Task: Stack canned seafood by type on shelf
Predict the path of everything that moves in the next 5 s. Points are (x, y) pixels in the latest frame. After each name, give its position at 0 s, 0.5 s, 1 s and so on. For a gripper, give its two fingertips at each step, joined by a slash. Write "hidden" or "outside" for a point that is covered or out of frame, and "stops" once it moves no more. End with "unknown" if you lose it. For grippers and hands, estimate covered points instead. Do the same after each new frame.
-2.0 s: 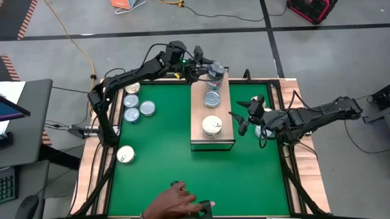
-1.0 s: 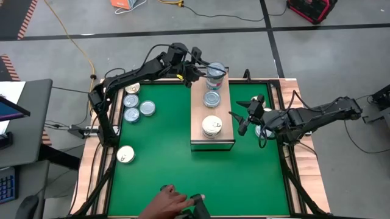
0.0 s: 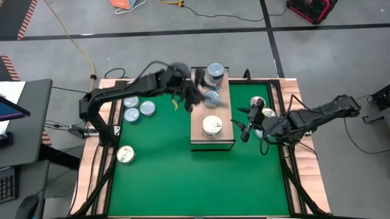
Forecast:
silver can with green label: (263, 131) (263, 131) (263, 131) (263, 131) (263, 131) (263, 132) (263, 137) hidden hidden (255, 164) (252, 173)
robot's left gripper: (214, 89)/(211, 97) (201, 138)/(196, 145) (187, 159)/(184, 168) (190, 176)/(186, 184) (184, 150)/(183, 160) (176, 163)/(172, 173) (169, 168)/(166, 179) stops
robot's right gripper: (231, 119)/(237, 108) (235, 144)/(237, 131) (245, 142)/(249, 131) (259, 141)/(265, 132) (259, 133)/(267, 127) (259, 132)/(266, 124) (258, 143)/(264, 134) (258, 145)/(264, 137) (252, 161)/(256, 151) (254, 174)/(257, 163) (246, 185)/(249, 173)

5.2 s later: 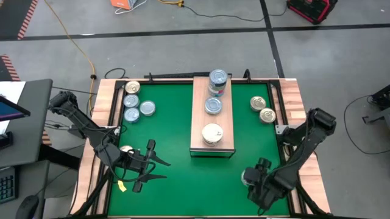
silver can with green label: (250, 178) (250, 178) (246, 171) (239, 164) stops
robot's right gripper: (248, 185)/(252, 174) (257, 188)/(263, 178) (253, 178)/(261, 170) (241, 175)/(248, 167) (243, 173)/(250, 166) (243, 179)/(248, 169) (239, 180)/(241, 169) (239, 173)/(239, 169) (245, 161)/(246, 159) (247, 159)/(249, 154) (243, 160)/(245, 155)

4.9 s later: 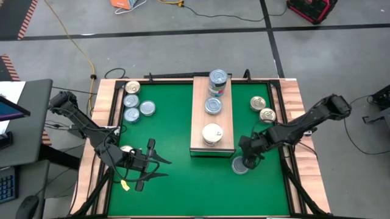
silver can with green label: (240, 165) (240, 166) (247, 152) (243, 151) (243, 151) (243, 151) (243, 150) (247, 148) (253, 135) (238, 116) (219, 103)
robot's left gripper: (171, 165)/(168, 175) (171, 165)/(168, 175) (171, 164)/(168, 175) (171, 164)/(169, 174) (175, 136)/(177, 145) (178, 135)/(179, 144) (178, 135)/(179, 144) (178, 136)/(179, 145) (178, 137)/(179, 146) (182, 129)/(183, 137) (186, 110)/(186, 118)
robot's right gripper: (244, 160)/(246, 155) (244, 159)/(244, 157) (252, 147)/(252, 147) (252, 143)/(252, 142) (246, 159)/(250, 149) (243, 154)/(248, 144) (243, 155)/(248, 146) (245, 156)/(248, 150) (255, 138)/(258, 132) (242, 118)/(246, 111) (219, 106)/(220, 99)

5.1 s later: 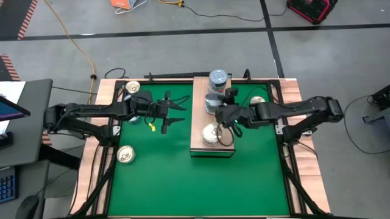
robot's left gripper: (186, 110)/(185, 118) (184, 99)/(184, 107) (184, 100)/(184, 108) (184, 102)/(184, 110) (184, 104)/(184, 112) (184, 104)/(184, 112) (185, 103)/(184, 111) (184, 102)/(184, 110) (178, 110)/(177, 118) stops
robot's right gripper: (217, 103)/(218, 97) (213, 103)/(212, 97) (215, 108)/(214, 99) (215, 107)/(214, 98) (216, 108)/(214, 98) (217, 106)/(216, 97) (240, 111)/(243, 100) (251, 112)/(256, 103) (256, 109)/(261, 101) (252, 115)/(254, 107) (250, 112)/(252, 106)

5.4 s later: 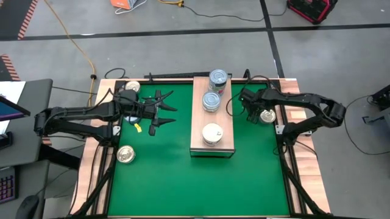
robot's left gripper: (178, 111)/(176, 120) (178, 111)/(176, 119) (178, 111)/(176, 119) (177, 112)/(176, 120) (175, 110)/(176, 117) (169, 113)/(170, 120) (170, 114)/(172, 121) (181, 112)/(185, 120) (191, 107)/(197, 118) (194, 101)/(200, 112) (198, 109)/(200, 115)
robot's right gripper: (253, 111)/(256, 106) (255, 111)/(255, 111) (250, 128)/(250, 128) (241, 116)/(242, 112) (239, 115)/(243, 109) (230, 119)/(232, 113) (236, 120)/(239, 115) (239, 109)/(242, 104) (239, 109)/(242, 104) (235, 113)/(237, 108) (234, 112)/(236, 107)

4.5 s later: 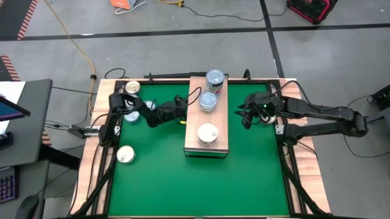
gold-top can with blue label: hidden hidden hidden (175, 113) (180, 121) (196, 133) (209, 131) (211, 129) stops
robot's left gripper: (194, 101)/(200, 112) (198, 109)/(200, 115) (182, 108)/(184, 115) (174, 112)/(174, 119) (176, 118)/(177, 127) (192, 132)/(191, 139) (207, 131)/(203, 138) (207, 126)/(203, 133) (212, 130)/(207, 135) stops
robot's right gripper: (235, 113)/(237, 108) (234, 112)/(236, 107) (234, 112)/(236, 106) (234, 110)/(237, 105) (231, 104)/(233, 98) (231, 118)/(231, 111) (234, 117)/(236, 110) stops

